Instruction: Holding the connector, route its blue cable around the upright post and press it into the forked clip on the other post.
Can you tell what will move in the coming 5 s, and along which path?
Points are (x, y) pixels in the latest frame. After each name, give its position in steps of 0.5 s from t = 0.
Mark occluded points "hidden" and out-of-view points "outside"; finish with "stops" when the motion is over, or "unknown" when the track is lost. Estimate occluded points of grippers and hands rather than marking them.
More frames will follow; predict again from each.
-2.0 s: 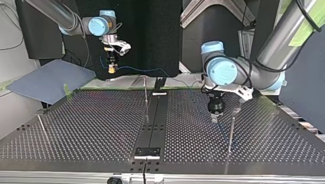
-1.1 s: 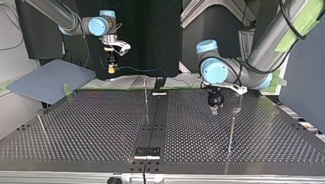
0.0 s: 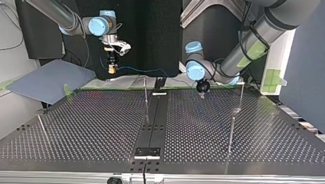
robot's left gripper: (205, 94) (204, 93) (199, 93) (193, 86) (188, 83) (188, 78) (184, 79) (178, 78) (166, 77) (158, 74) (158, 74)

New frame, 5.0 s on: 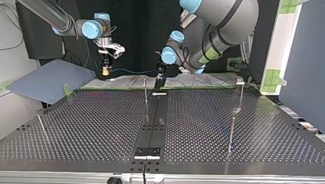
robot's right gripper: (107, 71) (112, 69) (115, 69) (115, 72) (117, 72) (120, 72) (121, 71) (120, 71) (119, 71) (118, 71) (115, 71)

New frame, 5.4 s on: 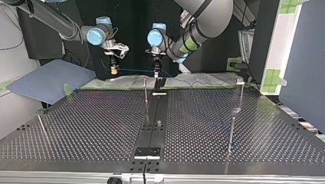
blue cable with connector: (180, 80) (180, 81) (179, 82) (178, 83) (177, 85) (176, 87) (176, 86) (176, 83) stops
robot's left gripper: (156, 76) (155, 78) (155, 78) (155, 82) (155, 85) (155, 88) (155, 85) (153, 81) (151, 81) (150, 79) (150, 77)
robot's right gripper: (115, 70) (113, 72) (113, 74) (112, 76) (110, 78) stops

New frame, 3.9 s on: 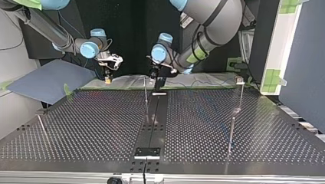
robot's left gripper: (151, 81) (151, 79) (150, 77) (150, 76) (150, 76) (150, 76) (153, 70) (158, 63) (163, 57) (167, 49) (170, 44)

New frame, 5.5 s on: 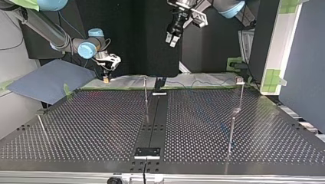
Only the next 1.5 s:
robot's right gripper: (108, 79) (108, 79) (108, 79) (104, 84)

